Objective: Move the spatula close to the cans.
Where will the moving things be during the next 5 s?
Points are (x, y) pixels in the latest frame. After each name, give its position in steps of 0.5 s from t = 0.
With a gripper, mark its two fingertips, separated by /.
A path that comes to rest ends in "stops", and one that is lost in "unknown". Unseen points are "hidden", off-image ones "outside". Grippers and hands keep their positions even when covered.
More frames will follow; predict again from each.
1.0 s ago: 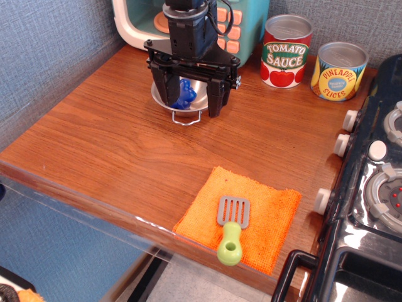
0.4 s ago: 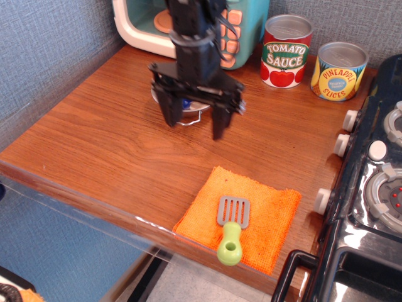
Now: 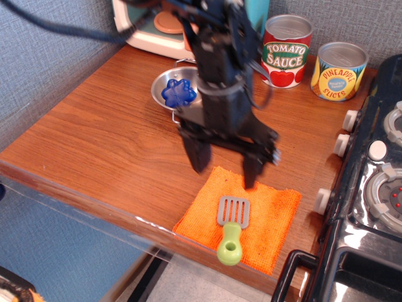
spatula with green handle: (232, 229) (232, 229) (232, 229) (233, 228) (237, 224) (239, 144) (252, 133) (274, 125) (284, 125) stops
black robot gripper: (199, 172)/(249, 188) (210, 225)/(260, 251) (203, 237)/(254, 266) (210, 246)/(246, 268) (214, 244)/(243, 260) (219, 164)/(247, 174) (236, 153)/(259, 162) (256, 142)/(277, 151) (252, 144)/(290, 162) (237, 112)/(282, 131) (209, 127)/(259, 147)

